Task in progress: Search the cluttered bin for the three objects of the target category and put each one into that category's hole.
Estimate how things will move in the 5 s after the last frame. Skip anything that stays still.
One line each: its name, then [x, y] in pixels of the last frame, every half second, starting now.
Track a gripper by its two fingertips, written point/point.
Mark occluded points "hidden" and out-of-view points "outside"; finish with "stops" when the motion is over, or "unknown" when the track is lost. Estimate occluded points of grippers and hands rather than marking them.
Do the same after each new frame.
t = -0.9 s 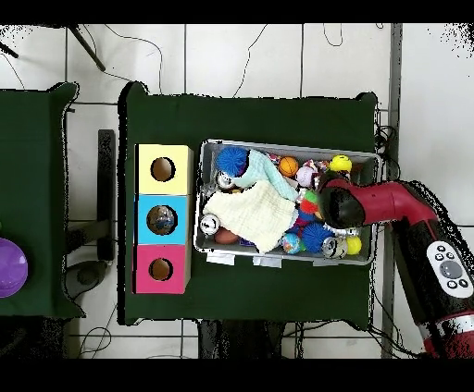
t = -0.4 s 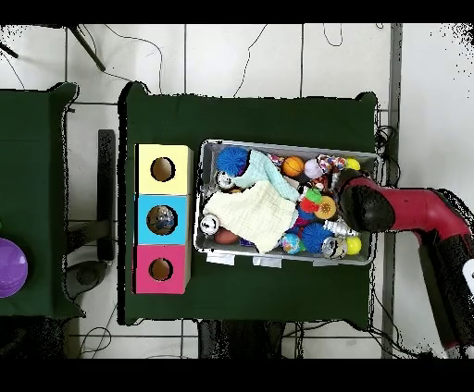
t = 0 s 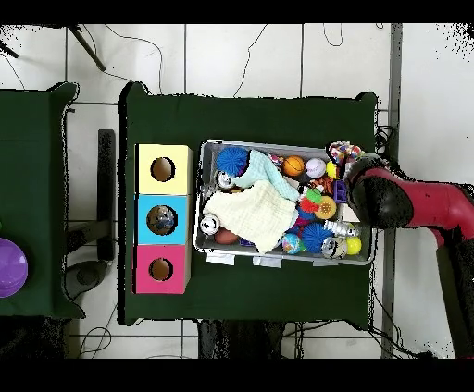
polka-dot cloth: [347, 158] [335, 153] [311, 160] [304, 167] [313, 175] [317, 177] [317, 178] [317, 178] [318, 177] [322, 179] [324, 181]
white baseball: [315, 168] [315, 168] [315, 168] [315, 168] [315, 168] [315, 168] [315, 168] [315, 168] [316, 167] [321, 165] [324, 164]
gripper: [354, 158]/[355, 158] [355, 148]/[356, 148] [322, 160]/[323, 160] [309, 175]/[319, 174] [313, 181]/[329, 181] [310, 183]/[326, 183] [307, 187]/[322, 187] [302, 200]/[316, 201] [297, 196]/[310, 197] [301, 191]/[314, 191] [302, 188]/[315, 188]

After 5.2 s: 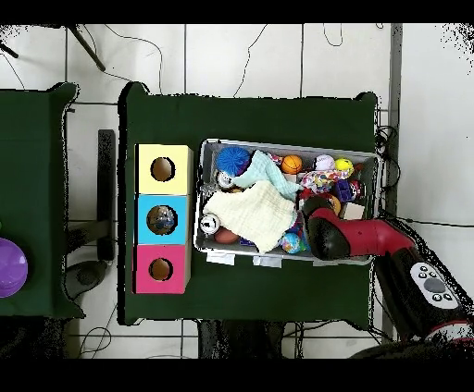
polka-dot cloth: [324, 181] [319, 178] [332, 166] [337, 164] [346, 163] hidden hidden hidden hidden [353, 164] [353, 164]
yellow smiley ball: [344, 168] [341, 168] [347, 167] [352, 167] [355, 167] hidden hidden hidden hidden hidden hidden
light blue cloth: [267, 175] [264, 175] [266, 173] [269, 173] [274, 173] stops
gripper: [302, 187]/[316, 186] [307, 183]/[307, 183] [316, 168]/[316, 168] [320, 165]/[320, 165] [330, 167]/[330, 167] [332, 182]/[332, 182] [331, 185]/[331, 185] [330, 185]/[330, 185] [330, 185]/[330, 185] [331, 182]/[331, 182] [332, 180]/[332, 180]

